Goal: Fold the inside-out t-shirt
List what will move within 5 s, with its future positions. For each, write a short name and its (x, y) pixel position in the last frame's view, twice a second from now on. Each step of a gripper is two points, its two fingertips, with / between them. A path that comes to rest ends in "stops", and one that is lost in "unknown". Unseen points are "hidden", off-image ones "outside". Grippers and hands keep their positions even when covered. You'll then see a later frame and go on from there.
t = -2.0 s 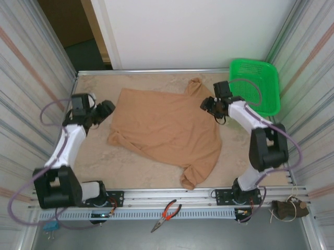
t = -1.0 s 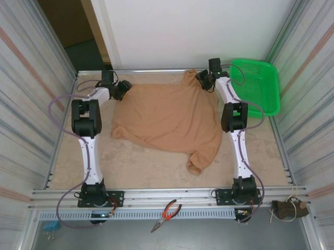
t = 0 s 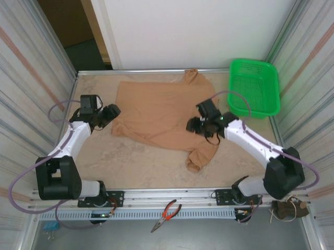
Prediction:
robot's left gripper: (111, 118)/(119, 111) (112, 126)/(120, 121) (117, 123)/(119, 121) (118, 120)/(119, 120) (113, 124)/(113, 124) (113, 133)/(113, 133) (113, 133)/(113, 133) (107, 132)/(113, 126) (109, 136)/(115, 130) (112, 133)/(118, 128) (113, 123)/(113, 123)
robot's right gripper: (190, 127)/(199, 130) (199, 151)/(210, 154) (195, 161)/(206, 162) (201, 166)/(201, 166) (214, 151)/(218, 151) (203, 158)/(210, 159) (200, 159)/(206, 159) (202, 157)/(202, 157) (202, 155)/(202, 155) (202, 155)/(202, 155) (204, 145)/(204, 145)

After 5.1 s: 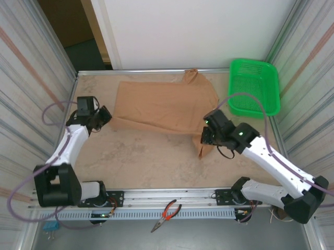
tan t-shirt: (172, 109) (170, 111) (169, 118) (169, 119) (168, 118) (168, 117) stops
robot's left gripper: (109, 116)/(110, 116) (106, 127)/(106, 126) (106, 135)/(106, 135) (110, 127)/(110, 127) (110, 122)/(110, 122) (109, 122)/(109, 122) (112, 117)/(112, 116) (108, 114)/(115, 109) (117, 132)/(123, 127) stops
robot's right gripper: (206, 136)/(206, 136) (210, 142)/(210, 142) (209, 143)/(210, 143) (200, 124)/(200, 124) (198, 113)/(198, 113) (213, 119)/(213, 119) (206, 109)/(206, 109) (206, 113)/(215, 115) (205, 124)/(213, 127) (205, 124)/(208, 125) (212, 112)/(212, 112)

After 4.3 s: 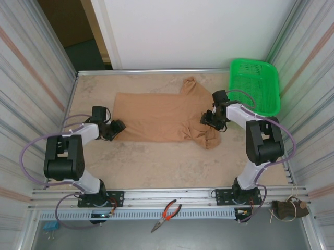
tan t-shirt: (168, 116) (168, 115) (168, 114) (169, 114) (169, 114) (168, 115) (166, 120) (164, 125) stops
robot's left gripper: (118, 134)/(124, 128) (119, 132)/(125, 126) (119, 132)/(125, 126) (117, 130)/(123, 124) (111, 134)/(118, 128) (115, 134)/(115, 134) (107, 142)/(108, 142) (99, 142)/(105, 135) (109, 136)/(116, 128) (109, 146)/(116, 139) (103, 143)/(110, 135)
robot's right gripper: (203, 123)/(210, 126) (209, 122)/(209, 122) (214, 98)/(216, 99) (208, 125)/(217, 128) (204, 138)/(212, 140) (210, 137)/(210, 137) (219, 136)/(219, 136) (214, 130)/(222, 132) (205, 118)/(212, 119) (207, 119)/(207, 119) (209, 123)/(217, 125)

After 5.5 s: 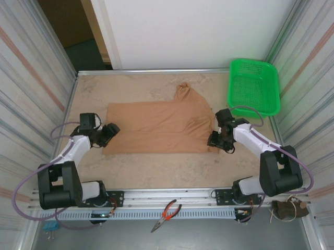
robot's left gripper: (112, 138)/(119, 131) (110, 154)/(116, 146) (106, 146)/(115, 136) (107, 114)/(117, 106) (101, 105)/(111, 96) (104, 104)/(115, 95) (105, 104)/(115, 95) (110, 103)/(120, 96) (118, 101)/(119, 101) (113, 100)/(113, 100) (114, 96)/(122, 92)
robot's right gripper: (211, 145)/(219, 147) (219, 152)/(219, 152) (213, 122)/(223, 125) (205, 94)/(215, 98) (196, 81)/(205, 84) (187, 85)/(195, 88) (191, 84)/(191, 84) (191, 79)/(191, 79) (191, 81)/(191, 81) (199, 86)/(199, 86) (197, 99)/(197, 99)

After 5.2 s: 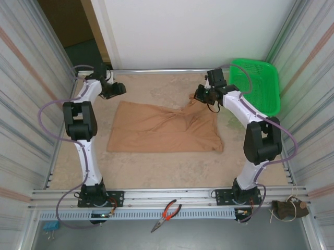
robot's left gripper: (116, 95)/(124, 92) (121, 101)/(126, 100) (121, 100)/(121, 99) (113, 120)/(115, 119) (109, 112)/(117, 106) (118, 124)/(127, 117) (119, 129)/(124, 125) (121, 128)/(121, 127) (120, 127)/(121, 126) stops
robot's right gripper: (196, 96)/(196, 96) (195, 95)/(195, 95) (197, 94)/(197, 94) (202, 117)/(205, 119) (204, 113)/(212, 116) (194, 120)/(202, 122) (198, 128)/(205, 129) (195, 122)/(198, 123) (203, 122)/(204, 122) (197, 125)/(198, 125) (209, 132)/(212, 133)

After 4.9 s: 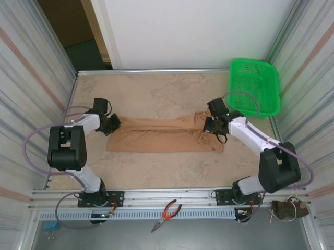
robot's left gripper: (118, 127)/(118, 127) (111, 121)/(117, 116) (120, 118)/(126, 113) (122, 121)/(128, 116) (121, 121)/(128, 116) (122, 128)/(128, 123) stops
robot's right gripper: (210, 129)/(210, 129) (214, 124)/(227, 131) (210, 120)/(221, 125) (202, 135)/(209, 136) (204, 139)/(204, 139) (212, 130)/(213, 130) (208, 137)/(212, 137) (201, 136)/(202, 136) (211, 128)/(211, 128) (208, 128)/(212, 128) (202, 132)/(205, 132)

